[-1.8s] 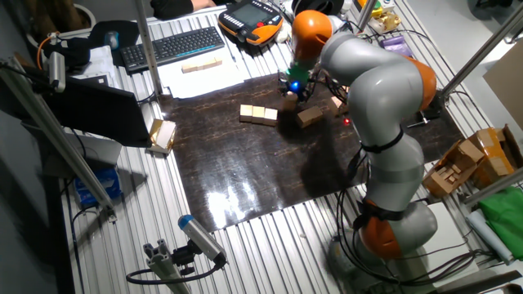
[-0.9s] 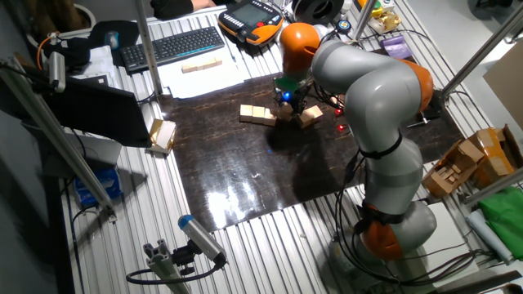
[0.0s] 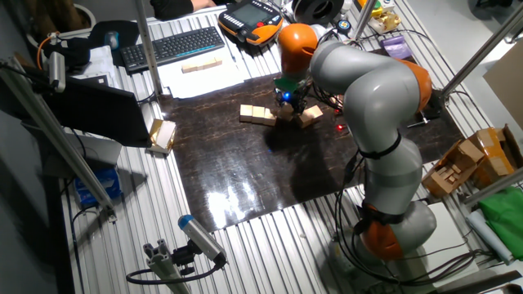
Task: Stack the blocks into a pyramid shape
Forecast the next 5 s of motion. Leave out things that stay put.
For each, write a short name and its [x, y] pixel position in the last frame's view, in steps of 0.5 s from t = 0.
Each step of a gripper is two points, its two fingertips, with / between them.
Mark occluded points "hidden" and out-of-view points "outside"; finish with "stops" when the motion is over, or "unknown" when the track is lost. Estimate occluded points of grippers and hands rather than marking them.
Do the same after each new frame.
wooden cube block: [284, 113] [285, 113] [289, 118] [290, 121] stops
gripper: [281, 108]/[292, 114] [282, 107]/[291, 114] [285, 114]/[294, 122] [287, 115]/[294, 125] [288, 116]/[295, 126] [288, 115]/[296, 125] [289, 115]/[296, 125] [289, 114]/[295, 124] [287, 112]/[295, 124] [282, 110]/[290, 122] [281, 110]/[290, 122]

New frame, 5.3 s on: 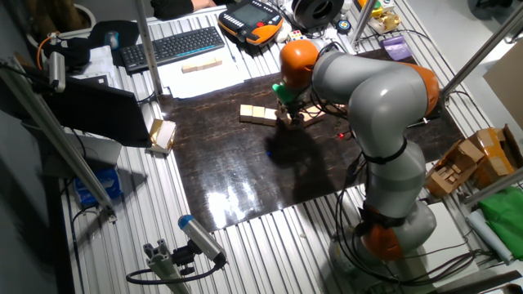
gripper: [282, 112]/[291, 123] [284, 115]/[290, 123] [283, 119]/[287, 125] [283, 121]/[286, 126] [285, 123]/[288, 128] [287, 124]/[291, 128] [281, 121]/[286, 127] [278, 118]/[284, 127] [277, 118]/[284, 126] [274, 119]/[283, 126] [274, 121]/[282, 126]

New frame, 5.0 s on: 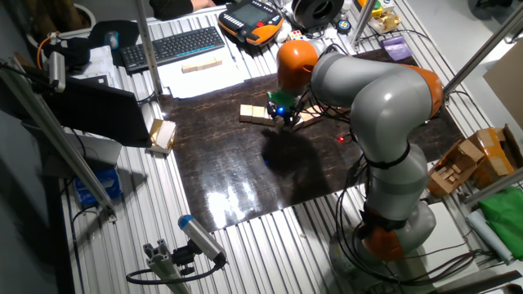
gripper: [274, 121]/[283, 126] [274, 122]/[283, 125] [274, 123]/[283, 124] [269, 121]/[284, 122] [267, 123]/[282, 121] [266, 123]/[282, 120] [266, 123]/[283, 120] [265, 122]/[282, 120] [260, 120]/[279, 118] stops

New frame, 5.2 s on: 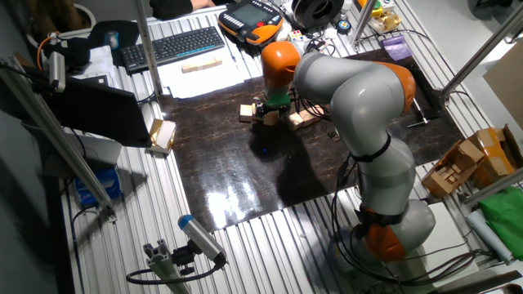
wooden cube block: [270, 117] [272, 116] [278, 111] [287, 105] [301, 107] [309, 110] [312, 111] [313, 110] [311, 110] [310, 109] [316, 107]
gripper: [261, 117]/[279, 115] [264, 117]/[276, 116] [269, 113]/[281, 111] [282, 107]/[294, 103] [295, 109]/[307, 103] [303, 112]/[313, 106] [304, 114]/[315, 108] [304, 114]/[314, 108] [301, 113]/[312, 107] [301, 112]/[312, 108] [307, 111]/[318, 107]

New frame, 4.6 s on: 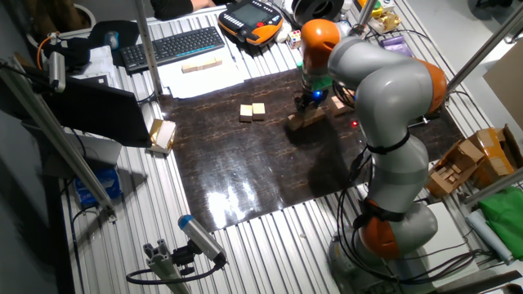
gripper: [301, 112]/[312, 108] [307, 111]/[318, 107] [307, 112]/[318, 107] [307, 112]/[318, 107] [306, 111]/[320, 104] [297, 107]/[313, 101] [285, 109]/[302, 106] [278, 112]/[295, 109] [278, 112]/[294, 109] [277, 111]/[293, 109] [264, 110]/[280, 108]

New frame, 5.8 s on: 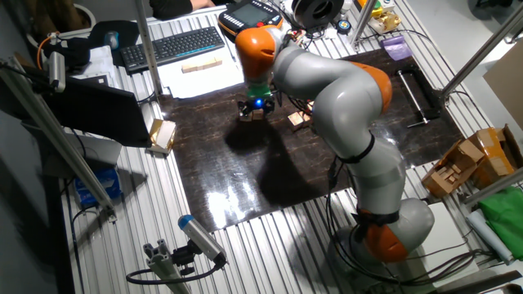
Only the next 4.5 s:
wooden cube block: [258, 112] [258, 112] [258, 112] [259, 111] [262, 111] [274, 110] [286, 110] [290, 110] [293, 112] [295, 113]
gripper: [247, 118]/[263, 115] [250, 118]/[267, 115] [250, 118]/[267, 115] [250, 113]/[267, 110] [254, 114]/[266, 112] [268, 114]/[280, 112] [280, 113]/[292, 111] [285, 113]/[297, 112] [287, 113]/[299, 115] [289, 114]/[301, 117]

